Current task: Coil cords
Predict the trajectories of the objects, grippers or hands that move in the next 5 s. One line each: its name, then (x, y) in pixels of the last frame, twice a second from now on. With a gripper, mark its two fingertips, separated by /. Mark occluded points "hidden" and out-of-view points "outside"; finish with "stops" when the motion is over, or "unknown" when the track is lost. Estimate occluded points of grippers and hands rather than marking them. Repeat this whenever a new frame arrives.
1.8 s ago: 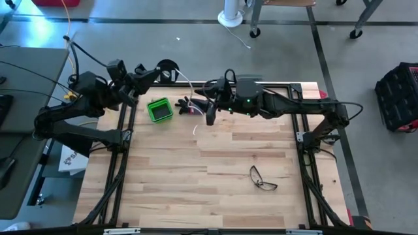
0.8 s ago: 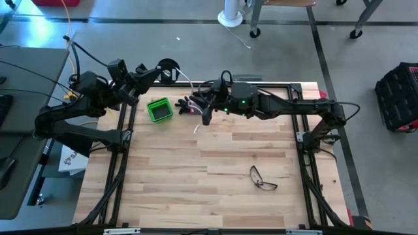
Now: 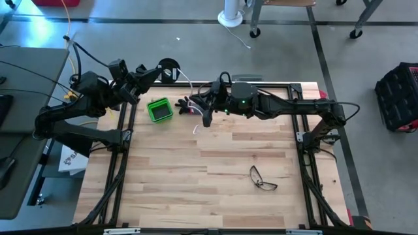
black cord spool: (168, 70) (168, 70) (168, 70) (168, 70) (168, 70) (168, 70) (180, 81) (186, 99) (188, 118) (181, 130) (172, 128)
white cord: (191, 102) (191, 102) (191, 102) (191, 101) (191, 101) (191, 101) (193, 110) (192, 122) (189, 133) (182, 137) (177, 135)
robot's left gripper: (162, 69)/(162, 69) (162, 68)/(162, 68) (161, 67)/(161, 67) (162, 67)/(162, 67) (161, 67)/(161, 67) (161, 68)/(161, 68) (173, 75)/(173, 75) (186, 93)/(186, 93) (186, 111)/(186, 111) (179, 123)/(179, 123) (170, 119)/(170, 119)
robot's right gripper: (189, 97)/(190, 97) (189, 97)/(190, 97) (189, 98)/(191, 93) (187, 99)/(190, 94) (187, 99)/(190, 95) (188, 98)/(189, 95) (185, 107)/(185, 107) (177, 117)/(177, 117) (177, 113)/(177, 113) (177, 110)/(177, 110) (178, 105)/(178, 105)

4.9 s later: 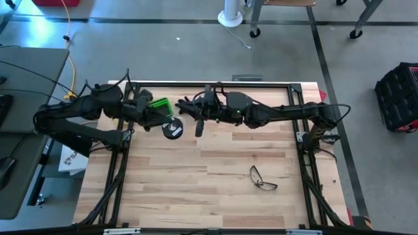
black cord spool: (172, 128) (169, 127) (168, 115) (168, 104) (169, 99) (170, 98) (170, 98) (184, 93) (186, 100) (188, 108) (181, 122)
white cord: (176, 133) (178, 145) (181, 140) (185, 131) (185, 129) (185, 129) (185, 129) (185, 127) (183, 128) (180, 129) (180, 131)
robot's left gripper: (171, 121)/(171, 121) (167, 122)/(167, 122) (166, 107)/(166, 107) (167, 98)/(167, 98) (167, 93)/(167, 93) (167, 92)/(167, 92) (167, 91)/(167, 91) (181, 86)/(181, 86) (186, 92)/(186, 92) (186, 102)/(186, 102) (181, 116)/(181, 116)
robot's right gripper: (177, 105)/(177, 105) (178, 108)/(178, 108) (194, 95)/(195, 94) (195, 123)/(199, 114) (187, 124)/(192, 114) (188, 118)/(190, 114) (187, 117)/(187, 117) (182, 120)/(182, 120) (179, 114)/(179, 114) (174, 115)/(174, 115) (174, 112)/(174, 112)

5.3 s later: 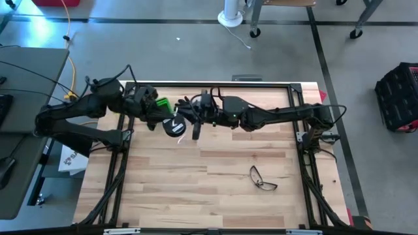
black cord spool: (174, 125) (170, 121) (165, 109) (165, 102) (165, 93) (161, 88) (160, 83) (159, 79) stops
white cord: (180, 129) (182, 122) (183, 119) (182, 118) (184, 114) (184, 108) (185, 104) (187, 101) stops
robot's left gripper: (174, 118)/(174, 118) (169, 114)/(169, 114) (163, 102)/(163, 102) (162, 97)/(162, 97) (162, 89)/(162, 89) (161, 88)/(161, 88) (153, 77)/(153, 77) (157, 75)/(157, 75) stops
robot's right gripper: (174, 108)/(174, 108) (175, 104)/(175, 104) (176, 100)/(176, 100) (176, 100)/(176, 100) (175, 103)/(176, 100) (174, 108)/(175, 104) (183, 107)/(187, 98) (181, 98)/(187, 89) (185, 92)/(190, 86) (184, 94)/(188, 88) (185, 92)/(187, 90)

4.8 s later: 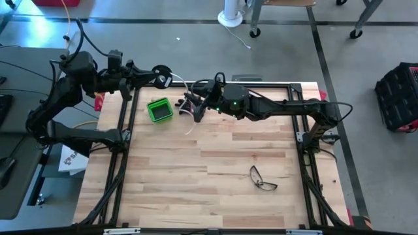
black cord spool: (161, 77) (161, 76) (172, 79) (183, 87) (185, 92) (184, 93) (182, 105) (181, 118) (178, 128) (172, 125) (167, 124)
white cord: (185, 102) (187, 98) (187, 116) (185, 116) (180, 122) (177, 123) (175, 126) (172, 129) (170, 131) (171, 124) (172, 120)
robot's left gripper: (157, 74)/(157, 74) (158, 73)/(158, 73) (169, 75)/(169, 75) (181, 81)/(181, 81) (182, 87)/(182, 87) (182, 85)/(182, 85) (183, 92)/(183, 92) (181, 108)/(181, 108) (179, 119)/(179, 119) (172, 115)/(172, 115) (168, 118)/(168, 118)
robot's right gripper: (184, 93)/(187, 89) (186, 92)/(186, 92) (183, 105)/(183, 105) (180, 106)/(180, 106) (175, 107)/(175, 107) (172, 109)/(172, 109) (167, 118)/(167, 118) (168, 118)/(168, 118) (168, 114)/(168, 114) (168, 110)/(168, 110) (169, 105)/(169, 105)

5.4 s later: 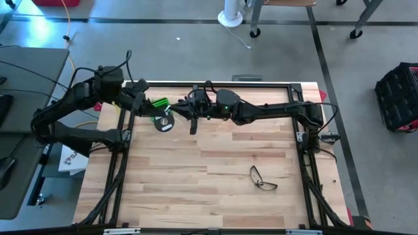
black cord spool: (164, 121) (163, 116) (161, 106) (158, 98) (155, 90) (154, 86) stops
white cord: (174, 119) (175, 117) (174, 103) (175, 97) (172, 89) (170, 84) (171, 84) (171, 84) (174, 88) (172, 81) (178, 84)
robot's left gripper: (164, 115)/(164, 115) (163, 110)/(163, 110) (160, 99)/(160, 99) (159, 98)/(159, 98) (151, 83)/(151, 83) (152, 83)/(152, 83) (154, 83)/(154, 83) (154, 79)/(154, 79) stops
robot's right gripper: (169, 106)/(169, 106) (170, 104)/(170, 104) (172, 103)/(173, 98) (184, 105)/(186, 100) (177, 108)/(178, 104) (177, 119)/(176, 114) (145, 108)/(145, 108) (161, 126)/(161, 126) (169, 149)/(169, 149) (154, 117)/(154, 117) (178, 121)/(178, 121)

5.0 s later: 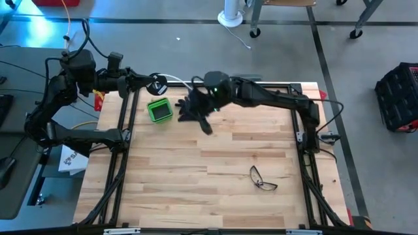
white cord: (178, 84) (173, 85) (174, 85) (173, 82) stops
robot's right gripper: (178, 121)/(178, 121) (170, 129)/(170, 129) (170, 124)/(170, 124) (190, 90)/(190, 90) (185, 75)/(186, 73) (185, 87)/(188, 79) (177, 91)/(180, 83) (180, 97)/(182, 91) (178, 91)/(180, 86) (177, 86)/(179, 80) (177, 86)/(177, 86)

